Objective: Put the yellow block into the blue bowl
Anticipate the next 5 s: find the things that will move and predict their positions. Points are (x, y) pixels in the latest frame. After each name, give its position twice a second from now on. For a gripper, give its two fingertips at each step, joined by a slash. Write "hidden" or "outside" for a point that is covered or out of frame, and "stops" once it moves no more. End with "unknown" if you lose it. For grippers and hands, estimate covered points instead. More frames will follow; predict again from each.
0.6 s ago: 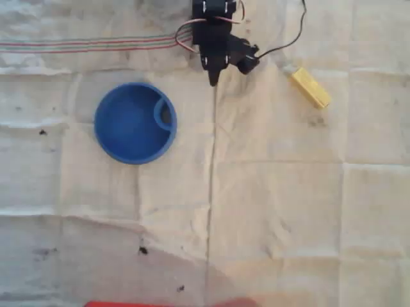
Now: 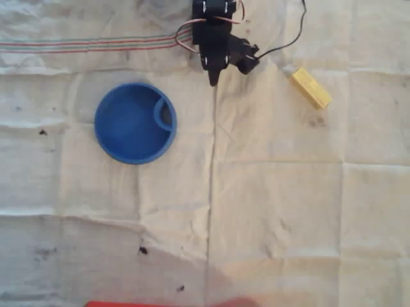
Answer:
yellow block: (311, 88) (311, 88) (311, 88) (311, 88) (311, 88) (311, 88) (311, 88) (311, 88) (309, 90) (308, 94) (310, 108)
gripper: (212, 83)/(212, 83) (212, 83)/(212, 83) (215, 86)/(215, 86) (257, 96)/(257, 96) (300, 99)/(301, 99) (293, 95)/(300, 88) (293, 89)/(308, 73) (294, 89)/(309, 74) (294, 94)/(308, 80) (297, 90)/(301, 87) (313, 97)/(317, 94)

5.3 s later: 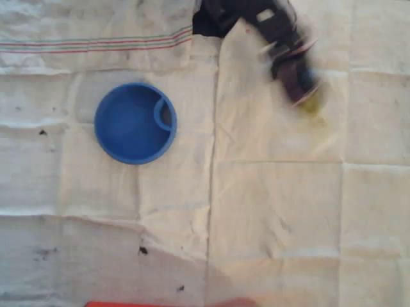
yellow block: (311, 124) (219, 130) (138, 128) (122, 116) (122, 121) (124, 124) (126, 126) stops
gripper: (304, 120)/(309, 118) (210, 149)/(215, 150) (141, 114)/(144, 118) (129, 105)/(132, 110) (124, 115)/(128, 120) (123, 117)/(128, 125) (150, 86)/(150, 86) (195, 80)/(196, 80) (211, 86)/(211, 86) (229, 85)/(229, 85) (227, 81)/(227, 81)

